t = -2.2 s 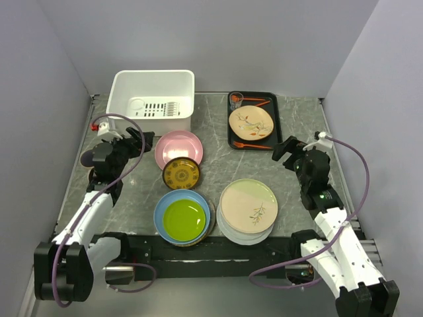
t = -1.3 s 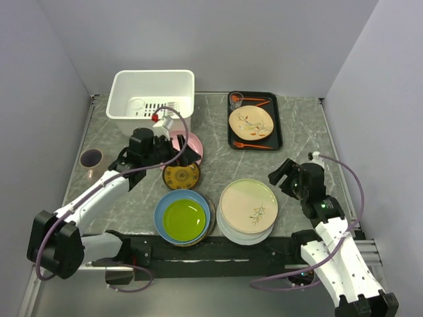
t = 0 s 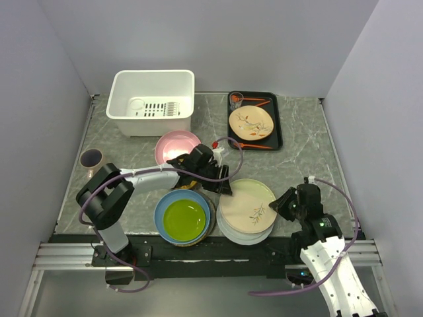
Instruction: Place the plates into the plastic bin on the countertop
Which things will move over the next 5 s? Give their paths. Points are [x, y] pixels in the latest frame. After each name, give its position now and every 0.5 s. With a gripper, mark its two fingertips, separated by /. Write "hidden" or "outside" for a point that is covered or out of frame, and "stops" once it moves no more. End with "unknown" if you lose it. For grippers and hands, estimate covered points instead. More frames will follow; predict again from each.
cream and green plate: [249, 206] [250, 208] [242, 199] [236, 196] [234, 197] [235, 197] [234, 197] [235, 197] [236, 197] stops
robot's left gripper: [223, 191]/[232, 194] [228, 193]/[228, 193] [221, 186]/[221, 186] [212, 180]/[212, 180] [212, 182]/[212, 182] [213, 184]/[214, 184] [214, 189]/[220, 190] [215, 187]/[220, 187] [218, 185]/[221, 186] [222, 184]/[224, 185] [223, 183]/[225, 183]
robot's right gripper: [270, 205]/[273, 207] [269, 205]/[271, 207] [266, 196]/[279, 205] [261, 199]/[272, 207] [256, 206]/[264, 212] [258, 210]/[259, 211] stops

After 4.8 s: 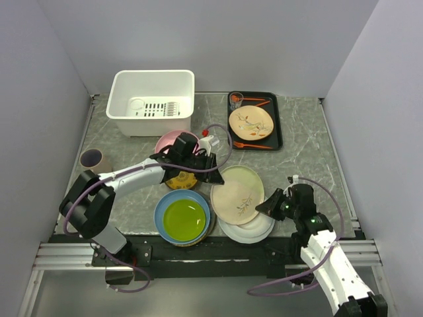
cream and green plate: [237, 195] [238, 194] [239, 191] [239, 188] [231, 187] [228, 168] [225, 149] [221, 135] [216, 122] [205, 103] [191, 92]
robot's left gripper: [223, 183]/[225, 184] [224, 182]/[226, 182] [223, 179]/[225, 180] [222, 179]/[224, 180] [214, 179]/[216, 179] [209, 166]/[211, 166] [208, 144]/[210, 144] [203, 132]/[205, 131] [198, 120]/[200, 119] [188, 104]/[190, 103] [175, 93]/[177, 92]
robot's right gripper: [256, 208]/[258, 209] [256, 207]/[258, 208] [257, 203]/[259, 204] [254, 191]/[263, 194] [254, 180]/[265, 183] stops

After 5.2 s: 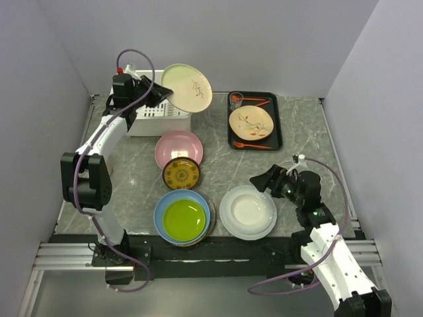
cream and green plate: [186, 88] [171, 83] [164, 85] [165, 91] [166, 94] [166, 98] [165, 102] [167, 104] stops
robot's left gripper: [170, 92]/[171, 90] [153, 86]/[154, 84] [149, 89]/[150, 87] [151, 94]/[152, 92] [154, 99]/[155, 97] [151, 100]/[152, 98] [152, 108]/[153, 106] [149, 110]/[154, 103] [144, 111]/[152, 100] [139, 103]/[153, 90] [137, 87]/[152, 74]

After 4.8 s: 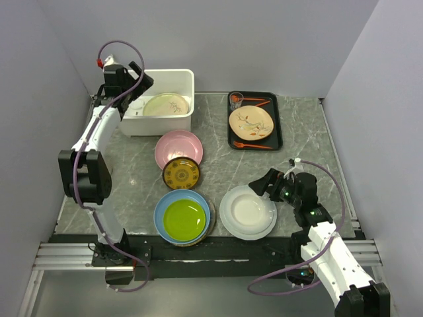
small yellow patterned plate: [181, 174] [181, 174] [181, 174] [181, 174] [181, 174] [182, 173] [182, 173] [183, 171] [183, 167] [183, 159] [184, 146]
robot's left gripper: [137, 93]/[152, 80] [142, 94]/[158, 82] [146, 115]/[164, 106] [151, 146]/[168, 137] [156, 162]/[169, 154] [160, 176]/[170, 171] [166, 178]/[170, 175] [171, 173]/[171, 173] [169, 169]/[169, 169] [169, 161]/[169, 161] [169, 149]/[169, 149]
robot's right gripper: [250, 184]/[264, 188] [250, 183]/[264, 187] [242, 181]/[257, 185] [225, 179]/[240, 181] [221, 178]/[235, 180] stops

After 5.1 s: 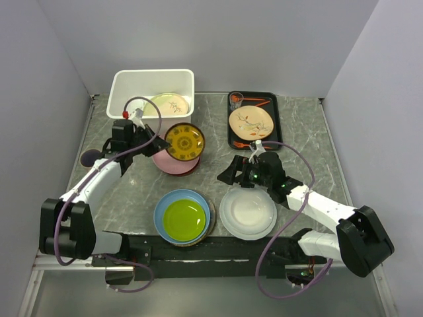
small yellow patterned plate: [184, 142] [187, 127] [187, 113] [186, 106] [184, 100] [172, 95] [165, 90] [163, 88] [165, 95] [164, 101] [158, 108]
robot's left gripper: [170, 145]/[170, 145] [171, 130]/[171, 130] [173, 115]/[173, 115] [172, 108]/[172, 108] [170, 104]/[170, 104] [157, 100]/[157, 100] [151, 94]/[151, 94] [152, 96]/[152, 96] [154, 101]/[154, 101] [153, 103]/[156, 100] [146, 108]/[158, 98]
robot's right gripper: [218, 177]/[233, 179] [219, 179]/[233, 182] [219, 180]/[233, 182] [219, 180]/[234, 183] [220, 183]/[235, 185] stops

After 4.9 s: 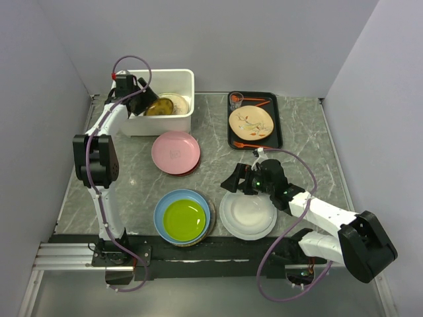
robot's left gripper: [146, 108]/[158, 98] [145, 101]/[157, 90] [153, 104]/[166, 94] [155, 127]/[169, 118] [155, 151]/[169, 142] [155, 162]/[169, 154] [155, 166]/[168, 158] [158, 168]/[167, 162] [162, 162]/[162, 162] [161, 162]/[161, 162] [159, 159]/[159, 159]

